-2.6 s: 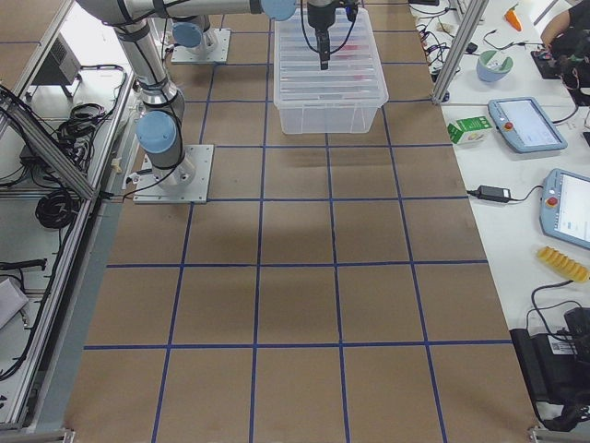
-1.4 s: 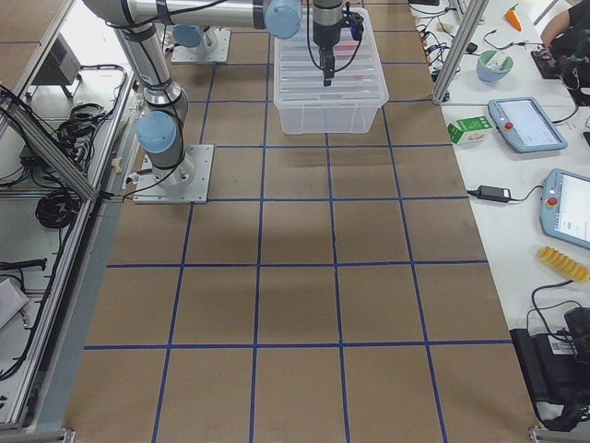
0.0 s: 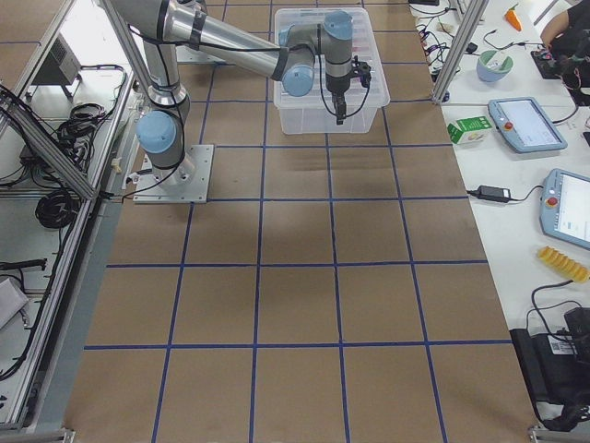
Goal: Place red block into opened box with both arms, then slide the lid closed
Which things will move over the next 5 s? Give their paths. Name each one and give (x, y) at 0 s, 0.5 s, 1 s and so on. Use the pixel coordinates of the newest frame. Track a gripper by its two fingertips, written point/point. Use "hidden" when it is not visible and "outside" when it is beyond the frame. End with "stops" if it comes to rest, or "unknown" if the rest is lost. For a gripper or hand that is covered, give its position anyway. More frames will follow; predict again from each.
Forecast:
clear plastic box lid: (329, 58) (331, 73) (332, 89) (333, 94) stops
black robot gripper: (340, 125)/(340, 120) (342, 144)/(342, 139) (343, 163)/(343, 158) (340, 153)/(340, 149) (334, 133)/(334, 128) (328, 112)/(328, 107) (324, 93)/(324, 89) (320, 76)/(320, 72) stops

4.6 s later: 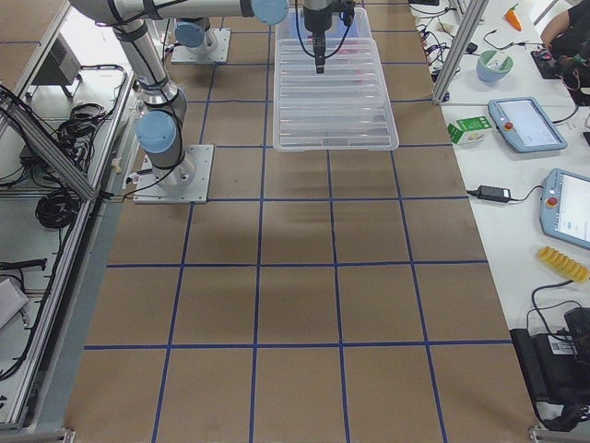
clear plastic box lid: (333, 95) (333, 95) (333, 95) (333, 95) (333, 95) (333, 95) (332, 94) (331, 88) (330, 74) (329, 64) (328, 60)
black robot gripper: (320, 74)/(320, 70) (321, 73)/(321, 69) (325, 91)/(325, 87) (331, 114)/(331, 110) (337, 150)/(340, 147) (340, 174)/(344, 171) (336, 177)/(341, 174) (333, 169)/(337, 166) (333, 150)/(337, 147) (333, 134)/(337, 132) (333, 123)/(337, 120)

